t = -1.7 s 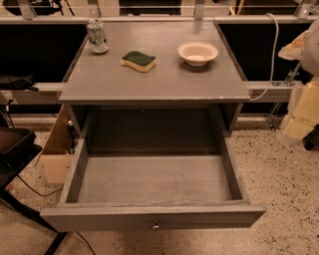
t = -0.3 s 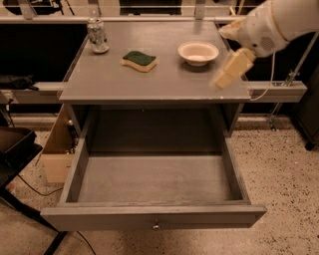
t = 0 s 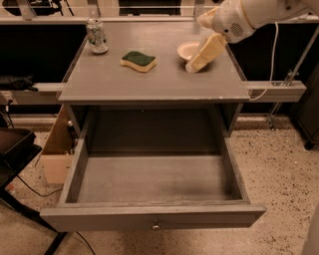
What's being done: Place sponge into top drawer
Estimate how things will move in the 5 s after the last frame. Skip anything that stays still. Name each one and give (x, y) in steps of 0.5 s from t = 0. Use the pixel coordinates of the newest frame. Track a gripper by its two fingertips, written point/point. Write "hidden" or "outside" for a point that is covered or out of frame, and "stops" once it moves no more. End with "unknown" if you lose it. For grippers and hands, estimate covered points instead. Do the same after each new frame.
robot gripper: (189, 70)/(198, 19) (183, 69)/(191, 21) (166, 74)/(174, 33) (149, 78)/(158, 44) (141, 73)/(153, 40) (141, 74)/(153, 42) (141, 76)/(153, 45) (141, 77)/(153, 49) (142, 75)/(152, 53) (143, 72)/(151, 57) (144, 71)/(150, 60)

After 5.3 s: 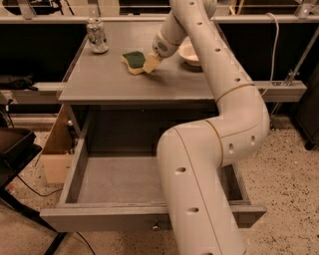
green and yellow sponge: (136, 63) (136, 63) (136, 62) (136, 62) (136, 62) (136, 62) (137, 62) (137, 62) (138, 61) (150, 50) (161, 57)
robot gripper: (145, 71)/(150, 60) (144, 74)/(152, 55) (140, 76)/(152, 49) (132, 74)/(149, 46) (119, 67)/(145, 43) (125, 67)/(145, 51) (129, 67)/(143, 57) (130, 67)/(141, 58) (131, 66)/(141, 59) (143, 55)/(153, 47) (155, 63)/(165, 55)

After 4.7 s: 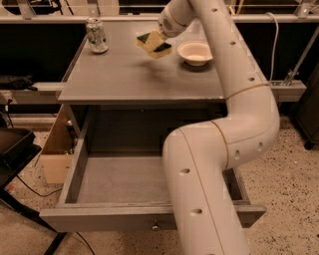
green and yellow sponge: (154, 45) (165, 63) (170, 67) (172, 63) (174, 55) (176, 55) (182, 69) (188, 84) stops
robot gripper: (148, 50)/(158, 43) (159, 69)/(169, 61) (164, 72)/(174, 64) (165, 68)/(177, 61) (166, 59)/(180, 52) (166, 58)/(183, 51) (172, 71)/(189, 66) (179, 86)/(195, 81) stops

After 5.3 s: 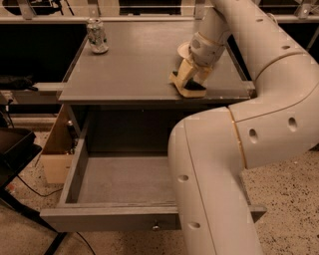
green and yellow sponge: (188, 85) (188, 85) (188, 85) (188, 85) (187, 85) (184, 87) (183, 88) (183, 88) (182, 88) (181, 86) (181, 78)
robot gripper: (180, 87)/(196, 82) (180, 87)/(196, 82) (180, 87)/(196, 82) (179, 87)/(196, 82) (178, 87)/(197, 83) (167, 82)/(200, 86) (164, 80)/(201, 87) (172, 85)/(202, 87) (177, 88)/(197, 86) (177, 86)/(193, 83) (177, 78)/(193, 75)

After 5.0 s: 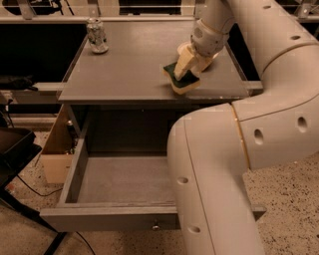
green and yellow sponge: (181, 78) (187, 57) (196, 49) (220, 60) (248, 81) (241, 129) (229, 185) (218, 178) (196, 163) (182, 162) (183, 167)
robot gripper: (177, 78)/(193, 75) (182, 57)/(200, 52) (190, 48)/(211, 43) (214, 62)/(237, 57) (242, 85)/(266, 80) (236, 133)/(256, 131) (224, 186)/(241, 185) (213, 180)/(229, 179) (193, 165)/(208, 164) (178, 164)/(192, 163) (180, 168)/(193, 167)

